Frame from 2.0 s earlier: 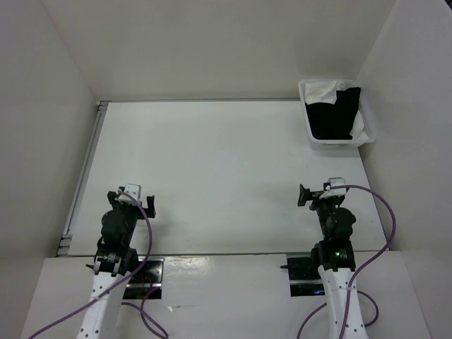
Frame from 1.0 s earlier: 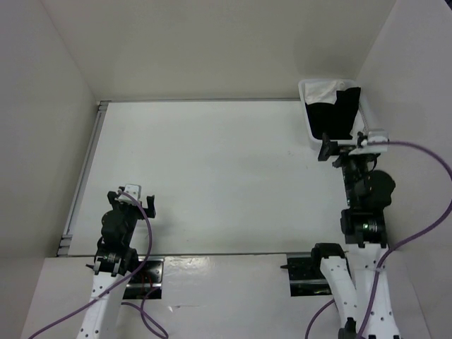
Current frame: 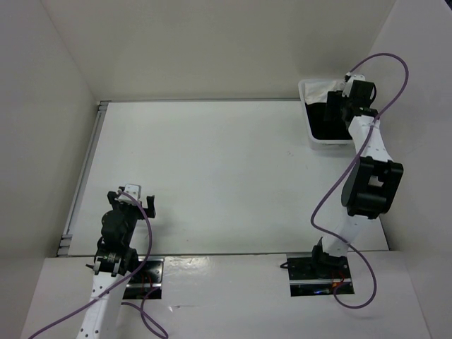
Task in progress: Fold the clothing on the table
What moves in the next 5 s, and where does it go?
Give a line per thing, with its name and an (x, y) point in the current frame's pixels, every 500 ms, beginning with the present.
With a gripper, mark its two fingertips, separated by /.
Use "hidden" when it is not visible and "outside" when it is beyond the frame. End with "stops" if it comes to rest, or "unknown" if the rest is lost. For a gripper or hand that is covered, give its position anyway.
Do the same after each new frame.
robot's left gripper: (128, 192)/(153, 195) (128, 192)/(153, 195) (128, 192)/(152, 194) (117, 182)/(143, 181) (97, 175)/(125, 169) (74, 153)/(103, 139) (47, 109)/(83, 97) (92, 137)/(122, 140) (122, 145)/(149, 147) (125, 148)/(151, 151) (125, 148)/(151, 151)
robot's right gripper: (329, 115)/(352, 116) (327, 116)/(347, 117) (337, 123)/(337, 123) (335, 108)/(341, 108) (321, 124)/(340, 124) (332, 123)/(332, 123) (339, 103)/(339, 103) (340, 102)/(340, 102) (334, 101)/(334, 101) (317, 103)/(338, 101) (318, 130)/(335, 127)

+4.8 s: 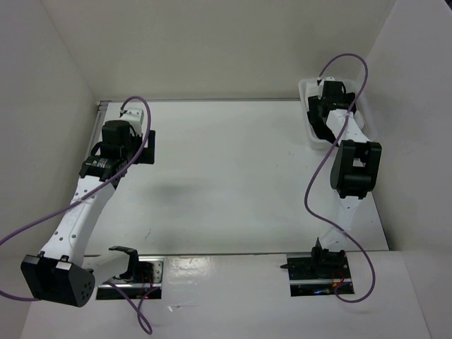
black cloth: (330, 116) (330, 117) (330, 117) (330, 117) (330, 117) (330, 117) (330, 117) (331, 119) (329, 121) (264, 156) (239, 179)
robot's left gripper: (125, 148)/(151, 151) (125, 148)/(152, 151) (126, 148)/(153, 151) (127, 148)/(153, 151) (128, 148)/(154, 151) (128, 148)/(154, 151) (129, 150)/(155, 153) (129, 150)/(155, 153) (129, 150)/(155, 153) (129, 153)/(154, 157) (135, 155)/(159, 162)
robot's right gripper: (317, 119)/(335, 116) (324, 134)/(342, 130) (332, 140)/(350, 136) (336, 142)/(351, 140) (332, 144)/(346, 142) (333, 152)/(344, 150) (333, 151)/(341, 151) (339, 141)/(339, 141) (341, 87)/(341, 87) (285, 103)/(285, 103) (262, 129)/(282, 123)

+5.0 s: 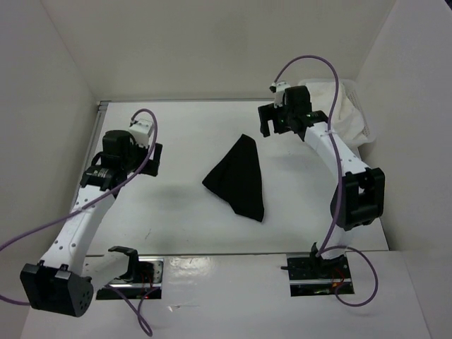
robot's left gripper: (135, 155)/(159, 162) (184, 169)/(197, 178) (200, 188)/(208, 192) (200, 184)/(209, 188) (204, 187)/(207, 188) (202, 192)/(205, 193) (204, 190)/(207, 191) (205, 191)/(205, 191) (200, 189)/(200, 189) stops
robot's right gripper: (262, 129)/(282, 123) (274, 137)/(296, 129) (274, 140)/(296, 132) (273, 142)/(294, 133) (273, 141)/(294, 132) (272, 141)/(294, 132) (272, 142)/(294, 132) (265, 144)/(285, 133) (250, 146)/(265, 135) (243, 143)/(254, 132) (239, 138)/(248, 130)

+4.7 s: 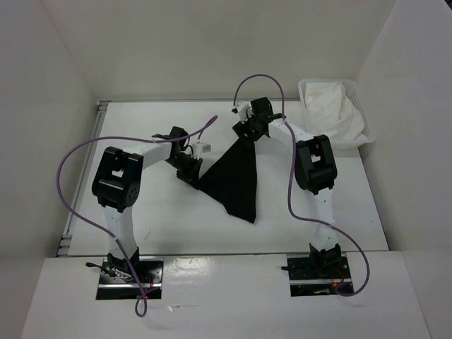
black cloth: (233, 180) (233, 179) (233, 178) (226, 166) (212, 139) (212, 152) (213, 178) (212, 190) (214, 194) (208, 187) (202, 170)
robot's left gripper: (198, 188)/(198, 188) (198, 188)/(198, 188) (198, 187)/(198, 187) (196, 162)/(196, 162) (180, 129)/(180, 129) (142, 135)/(142, 135) (147, 167)/(147, 167) (149, 176)/(149, 176) (154, 172)/(154, 172) (170, 146)/(170, 146) (161, 126)/(161, 126)
robot's right gripper: (242, 143)/(252, 133) (238, 140)/(247, 131) (242, 138)/(242, 138) (245, 133)/(245, 133) (250, 95)/(250, 95) (269, 112)/(269, 112) (266, 144)/(266, 144) (266, 157)/(266, 157) (260, 170)/(260, 170) (252, 156)/(252, 156) (244, 134)/(244, 134)

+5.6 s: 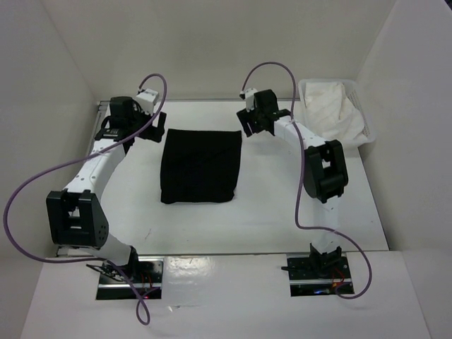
robot's left gripper: (142, 123)/(164, 131) (146, 159)/(165, 168) (142, 174)/(161, 182) (134, 167)/(154, 169) (133, 163)/(154, 164) (134, 164)/(155, 165) (135, 165)/(155, 166) (139, 170)/(160, 172) (151, 174)/(171, 178) (151, 184)/(172, 191) (155, 185)/(175, 193)
robot's right gripper: (244, 131)/(257, 124) (235, 167)/(245, 155) (231, 200)/(236, 185) (226, 207)/(228, 193) (225, 195)/(225, 195) (224, 161)/(233, 144) (220, 196)/(223, 177) (217, 193)/(224, 176) (214, 195)/(221, 179) (222, 192)/(231, 177) (228, 192)/(237, 176)

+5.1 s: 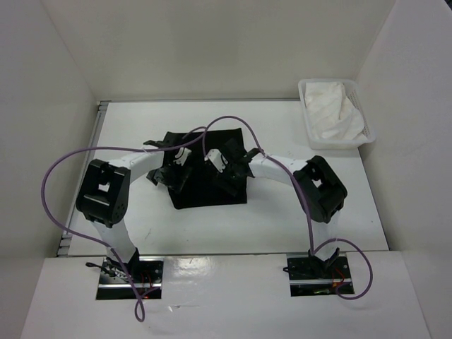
black cloth: (207, 168) (212, 176) (215, 180) stops
robot's left gripper: (158, 185)/(177, 194) (165, 192)/(183, 203) (161, 183)/(180, 193) (158, 151)/(176, 154) (164, 144)/(178, 146) (171, 142)/(183, 144) (180, 143)/(186, 144) stops
robot's right gripper: (230, 192)/(239, 177) (237, 201)/(245, 185) (240, 211)/(247, 193) (249, 153)/(264, 139) (250, 149)/(265, 138) (254, 146)/(268, 136) (254, 147)/(268, 137) (253, 148)/(266, 140) (254, 142)/(265, 138) (251, 143)/(260, 139) (248, 143)/(254, 141)

